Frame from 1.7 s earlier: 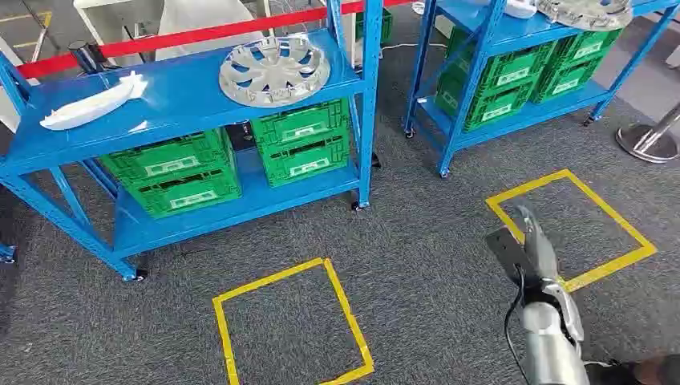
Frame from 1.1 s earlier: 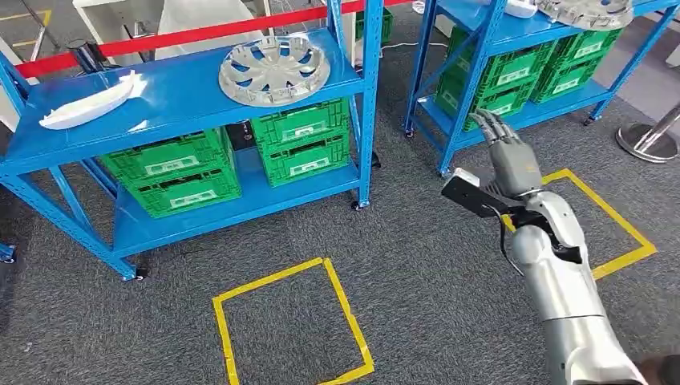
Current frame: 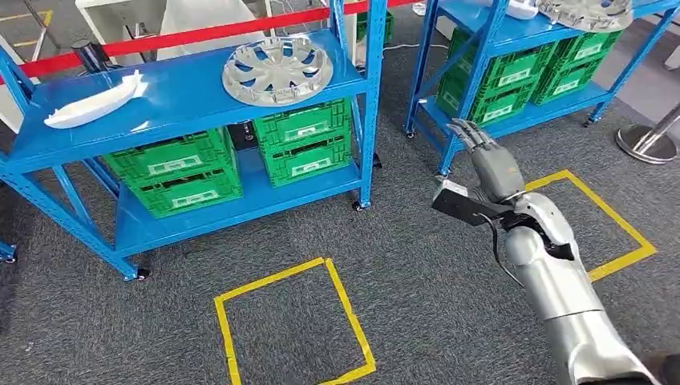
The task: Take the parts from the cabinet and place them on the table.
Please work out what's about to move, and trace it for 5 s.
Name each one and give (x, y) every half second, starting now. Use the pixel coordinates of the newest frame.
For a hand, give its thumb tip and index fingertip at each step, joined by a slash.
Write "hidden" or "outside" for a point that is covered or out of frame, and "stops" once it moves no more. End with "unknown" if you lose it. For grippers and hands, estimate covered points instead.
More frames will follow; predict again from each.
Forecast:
silver plastic hubcap: (277, 71) (278, 75) (278, 79) (283, 83) (300, 86) (333, 88) (330, 94) (346, 97) (344, 106) (342, 116) (346, 125)
five-fingered robot hand: (470, 164)/(447, 126) (472, 166)/(449, 129) (475, 169)/(451, 133) (477, 170)/(453, 134) (477, 171)/(452, 134) (475, 174)/(450, 138) (465, 174)/(440, 139) (461, 175)/(436, 141) (462, 180)/(436, 147) (463, 185)/(436, 152) (463, 190)/(435, 158)

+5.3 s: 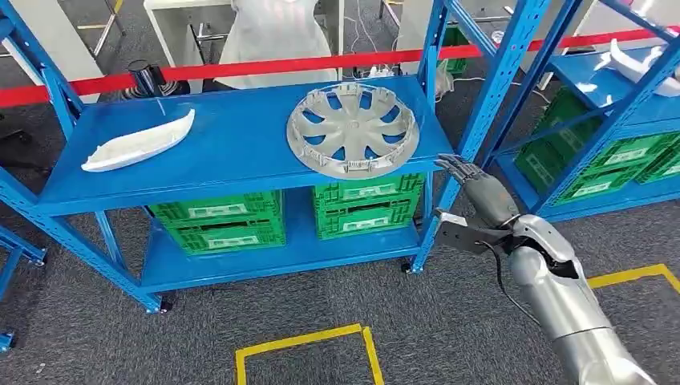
silver plastic hubcap: (353, 131) (342, 137) (342, 148) (344, 159) (356, 172) (354, 186) (351, 197) (355, 206) (360, 210) (355, 206) (349, 204)
five-fingered robot hand: (463, 192)/(435, 162) (464, 195)/(436, 163) (465, 199)/(435, 168) (465, 203)/(435, 172) (465, 209)/(434, 180) (463, 208)/(431, 180) (451, 207)/(419, 179) (434, 210)/(402, 183) (412, 215)/(381, 190) (382, 217)/(349, 194) (364, 217)/(331, 194)

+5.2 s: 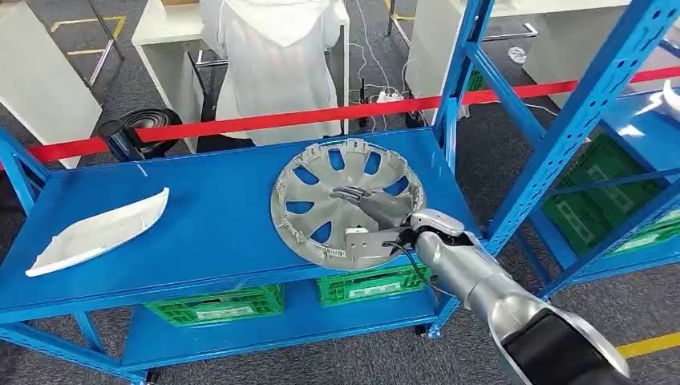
silver plastic hubcap: (348, 204) (358, 210) (367, 216) (375, 222) (377, 223) (378, 225) (366, 231) (348, 222) (363, 215) (387, 210) (398, 203)
five-fingered robot hand: (362, 217)/(329, 195) (376, 224)/(343, 200) (389, 231)/(357, 206) (401, 236)/(370, 210) (407, 236)/(375, 206) (409, 238)/(377, 205) (405, 233)/(381, 197) (393, 223)/(367, 186) (398, 221)/(379, 182) (408, 220)/(400, 179) (417, 218)/(408, 177)

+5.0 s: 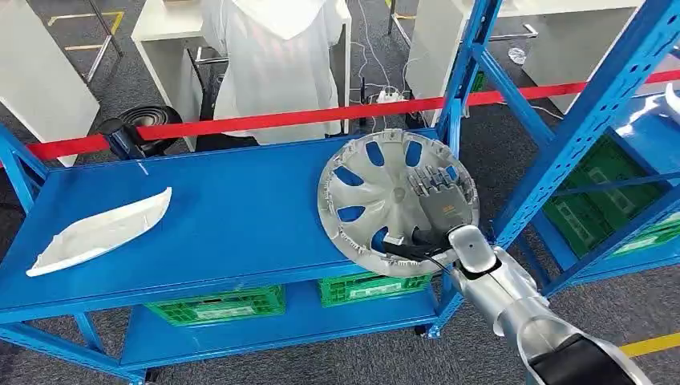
silver plastic hubcap: (398, 203) (391, 210) (387, 202) (393, 198) (387, 200) (371, 197) (372, 186) (374, 179) (372, 178) (369, 181) (362, 184)
five-fingered robot hand: (417, 218)/(408, 177) (415, 222)/(404, 181) (426, 215)/(418, 174) (426, 211)/(417, 170) (416, 211)/(406, 170) (408, 206)/(400, 165) (411, 201)/(405, 159) (404, 209)/(401, 175) (400, 213)/(398, 179) (396, 216)/(396, 180) (391, 220)/(390, 182)

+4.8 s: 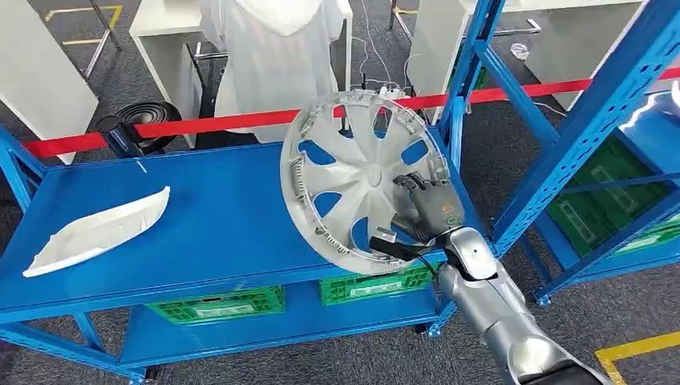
silver plastic hubcap: (367, 182) (355, 188) (352, 190) (348, 189) (338, 190) (328, 191) (327, 189) (323, 188) (318, 188) (313, 188) (307, 188)
five-fingered robot hand: (394, 218)/(394, 181) (387, 222)/(384, 184) (385, 223)/(382, 184) (382, 222)/(379, 183) (376, 222)/(369, 182) (369, 224)/(363, 183) (368, 223)/(362, 181) (364, 222)/(359, 180) (360, 221)/(354, 179) (356, 221)/(349, 178) (350, 222)/(344, 179)

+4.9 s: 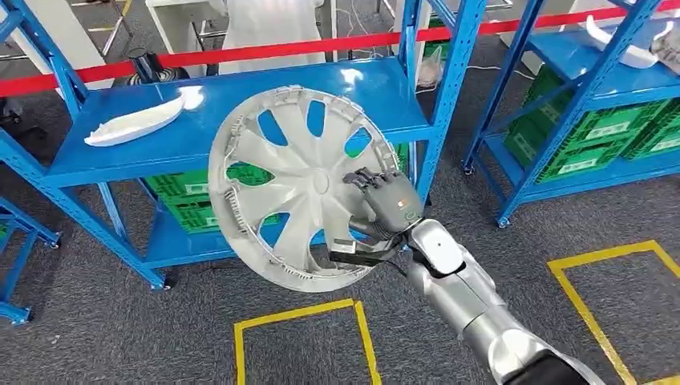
silver plastic hubcap: (307, 188) (305, 189) (302, 193) (301, 196) (300, 198) (297, 201) (297, 205) (311, 212) (314, 215) (293, 211) (272, 207)
five-fingered robot hand: (351, 222)/(344, 179) (348, 222)/(341, 180) (346, 224)/(339, 182) (344, 226)/(338, 185) (344, 228)/(338, 186) (342, 229)/(335, 188) (342, 232)/(335, 190) (354, 240)/(349, 198) (356, 242)/(351, 201) (339, 237)/(333, 195) (323, 232)/(315, 189)

